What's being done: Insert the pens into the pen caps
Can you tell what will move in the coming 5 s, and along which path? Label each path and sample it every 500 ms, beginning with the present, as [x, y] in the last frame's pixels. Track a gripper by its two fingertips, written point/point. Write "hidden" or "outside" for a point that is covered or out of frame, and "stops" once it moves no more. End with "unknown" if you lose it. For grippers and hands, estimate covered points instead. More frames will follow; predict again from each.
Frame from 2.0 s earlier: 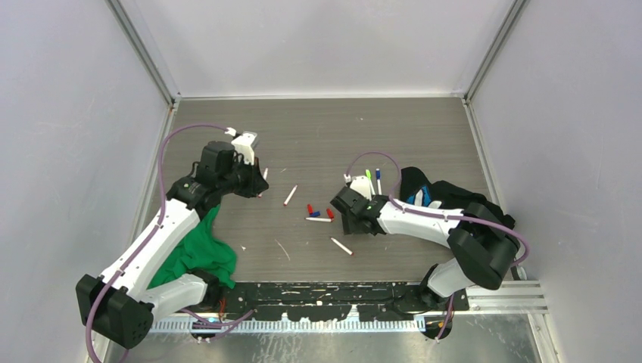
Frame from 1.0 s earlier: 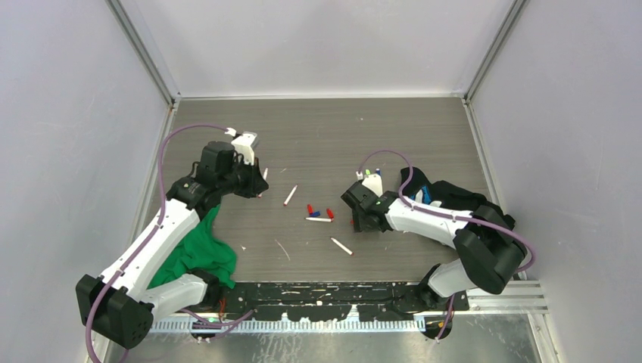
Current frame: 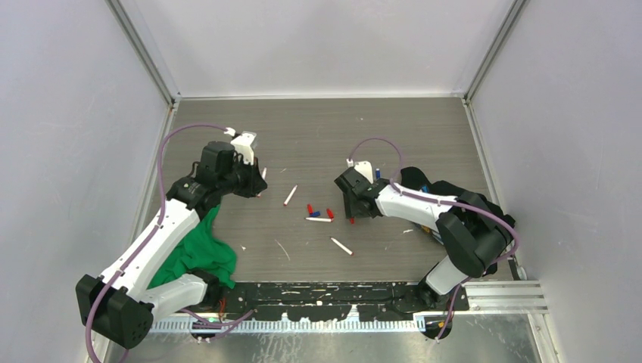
white pen: [262, 181] [261, 181] [261, 180] [266, 184] [280, 192] [295, 200] [304, 206] stops
red pen cap: [352, 221] [352, 221] [352, 221] [349, 216] [343, 205] [336, 193] [329, 186] [325, 188] [320, 190] [317, 192] [315, 193]
robot's left gripper: [263, 184]/[265, 185] [263, 184]/[264, 184] [263, 184]/[264, 184] [262, 183]/[264, 184] [259, 179]/[260, 180] [294, 180]/[295, 180] [309, 211]/[309, 212] stops
robot's right gripper: [354, 212]/[372, 210] [346, 211]/[361, 209] [346, 215]/[357, 212] [347, 214]/[352, 213] [353, 218]/[357, 217] [342, 183]/[345, 184] [331, 169]/[332, 168] [323, 174]/[324, 173] [321, 180]/[322, 179] stops

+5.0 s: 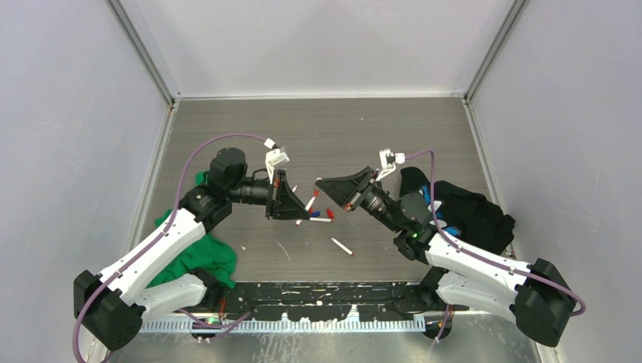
white pen: [306, 210] [304, 214] [301, 220] [297, 227] [293, 238] [295, 236] [300, 228] [303, 225] stops
red pen cap: [315, 193] [314, 198] [311, 204] [307, 212] [302, 222] [303, 220] [307, 211] [309, 211] [309, 216] stops
robot's left gripper: [310, 214]/[310, 215] [308, 214]/[309, 215] [306, 218]/[306, 220] [302, 226]/[302, 227] [297, 239]/[297, 240] [296, 248]/[296, 249] [304, 231]/[304, 233] [308, 231]/[308, 233] stops
robot's right gripper: [317, 180]/[318, 179] [316, 186]/[317, 185] [313, 195]/[314, 194] [310, 205]/[311, 204] [300, 219]/[301, 217] [300, 228]/[301, 226] [302, 251]/[313, 238] [311, 211]/[326, 200] [302, 205]/[310, 197] [305, 206]/[307, 204] [307, 206]/[309, 203]

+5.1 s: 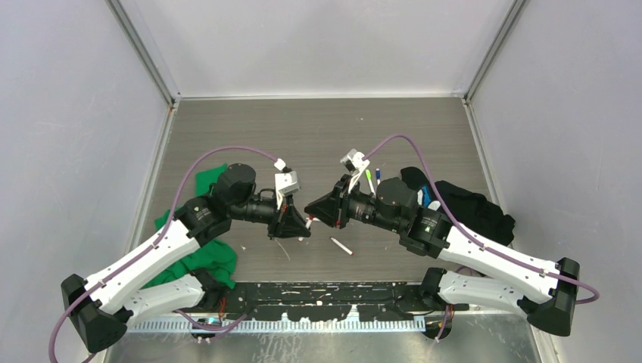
white pen: [306, 228] [299, 240] [289, 256] [285, 266] [286, 268] [300, 250] [318, 274] [325, 301] stops
red pen cap: [311, 217] [303, 228] [293, 243] [288, 252] [290, 254] [305, 240] [323, 241] [339, 237] [353, 238] [354, 235] [351, 233]
green cloth: [194, 235] [194, 235] [194, 235] [194, 235] [194, 235] [194, 235] [194, 235] [194, 235] [195, 237] [191, 245] [186, 251]
robot's left gripper: [310, 231]/[311, 233] [304, 237]/[304, 238] [292, 254]/[292, 256] [287, 265]/[287, 266] [287, 269]/[288, 270] [303, 250]/[304, 251] [305, 226]/[309, 244] [295, 208]/[308, 228] [268, 188]/[291, 196] [277, 184]/[296, 189] [278, 196]/[292, 201]
robot's right gripper: [307, 206]/[309, 204] [300, 218]/[301, 215] [287, 238]/[289, 236] [282, 250]/[284, 248] [280, 254]/[281, 252] [300, 232]/[303, 231] [319, 235]/[322, 233] [334, 228]/[338, 226] [356, 237]/[360, 236] [352, 227]/[355, 227] [347, 224]/[351, 224]

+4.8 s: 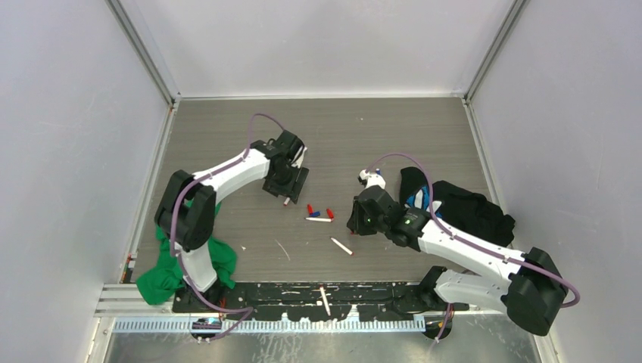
white pen: [290, 196] [290, 196] [292, 201] [300, 216] [306, 230] [308, 235] [310, 240] stops
red pen cap: [351, 232] [350, 235] [347, 232] [338, 216] [329, 205] [326, 214] [322, 224] stops
green cloth: [186, 251] [186, 251] [187, 248] [191, 241] [194, 235] stops
robot's left gripper: [278, 196]/[295, 201] [284, 195]/[292, 199] [289, 197]/[290, 197] [296, 199]/[297, 200] [307, 235]/[307, 236] [308, 242]/[308, 243] stops
robot's right gripper: [349, 224]/[353, 224] [347, 226]/[351, 226] [348, 226]/[352, 226] [350, 203]/[353, 203] [325, 195]/[327, 194] [324, 207]/[326, 206] [318, 214]/[320, 212] stops

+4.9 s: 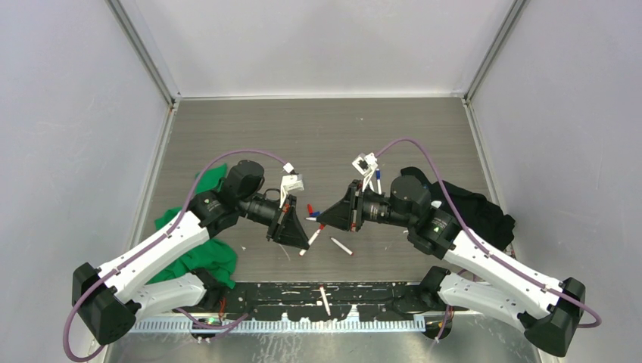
white pen: [311, 242] [309, 245] [307, 249] [306, 249] [305, 252] [306, 253] [303, 262] [287, 264] [263, 260] [249, 260] [246, 260]
red pen cap: [322, 227] [320, 231] [317, 236] [317, 237] [319, 241] [320, 243] [324, 249] [333, 247] [351, 238] [359, 235] [361, 233]
robot's left gripper: [309, 245]/[309, 246] [308, 247]/[308, 248] [306, 250]/[306, 251] [304, 249]/[304, 250] [302, 251]/[303, 252] [304, 254]/[304, 255] [306, 246]/[309, 253] [297, 230]/[312, 242] [264, 237]/[285, 241] [242, 250]/[259, 249] [242, 254]/[254, 250]
robot's right gripper: [318, 217]/[319, 215] [314, 222]/[315, 221] [312, 229]/[313, 227] [311, 230]/[312, 228] [312, 232]/[314, 231] [317, 236]/[319, 236] [323, 244]/[325, 244] [329, 243]/[332, 243] [350, 229]/[353, 229] [359, 226]/[363, 226] [363, 225]/[366, 225]

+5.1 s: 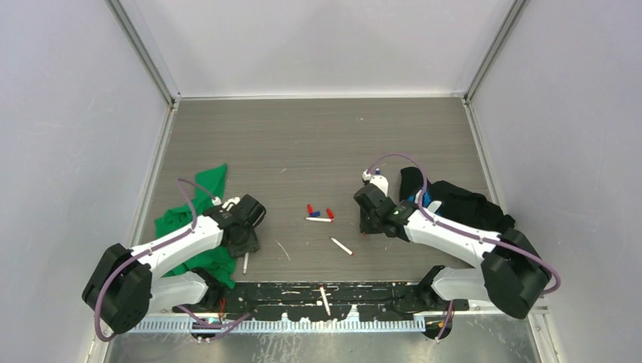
white pen: [246, 261] [251, 260] [278, 251] [295, 244] [303, 240] [314, 247] [319, 277] hidden hidden hidden [268, 172]
robot's left gripper: [243, 255]/[253, 250] [249, 253]/[249, 252] [274, 244]/[275, 243] [295, 237]/[296, 237] [292, 239]/[299, 233] [286, 216]/[307, 229] [307, 252]/[306, 280] [319, 274]/[316, 289] [323, 279]/[322, 282] [309, 239]/[310, 241] [275, 177]/[277, 178]
robot's right gripper: [363, 225]/[366, 225] [354, 224]/[369, 223] [320, 230]/[336, 224] [299, 255]/[309, 250] [300, 252]/[301, 251] [321, 256]/[322, 256] [330, 286]/[330, 286] [326, 287]/[327, 287] [325, 287]/[326, 287] [334, 228]/[348, 226] [356, 217]/[372, 215]

